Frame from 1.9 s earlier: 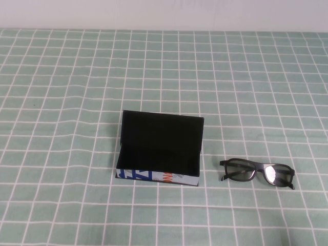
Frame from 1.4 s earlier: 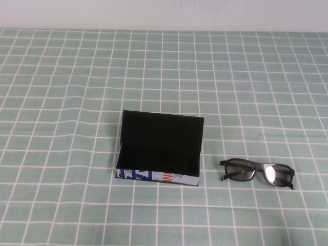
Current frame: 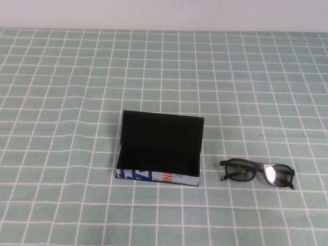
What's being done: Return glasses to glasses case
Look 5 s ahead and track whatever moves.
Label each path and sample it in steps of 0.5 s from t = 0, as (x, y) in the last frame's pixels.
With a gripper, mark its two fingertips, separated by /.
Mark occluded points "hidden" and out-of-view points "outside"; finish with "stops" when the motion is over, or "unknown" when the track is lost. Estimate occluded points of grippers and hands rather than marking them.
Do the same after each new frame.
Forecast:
robot's right gripper: outside outside outside outside outside outside outside outside outside (227, 133)/(227, 133) (277, 159)/(277, 159)

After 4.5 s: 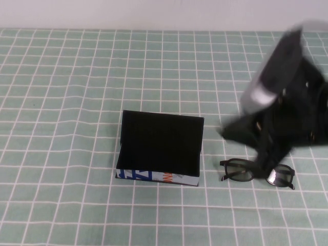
black glasses: (258, 173) (258, 173) (258, 173) (258, 174) (264, 174) (269, 156) (243, 147) (198, 152) (162, 157) (161, 157) (160, 159)
robot's right gripper: (227, 133)/(227, 133) (277, 159)/(277, 159) (265, 175)/(268, 157) (261, 185)/(263, 164) (262, 179)/(262, 175) (269, 167)/(269, 163) (217, 132)/(217, 128) (168, 147)/(167, 143) (163, 159)/(163, 156) (161, 161)/(161, 158) (161, 163)/(161, 156)

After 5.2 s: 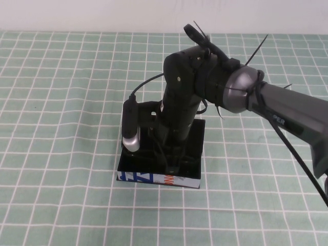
robot's right gripper: (162, 162)/(162, 154) (157, 153)/(158, 148) (163, 114)/(163, 114) (289, 24)/(289, 24) outside outside outside outside outside outside outside

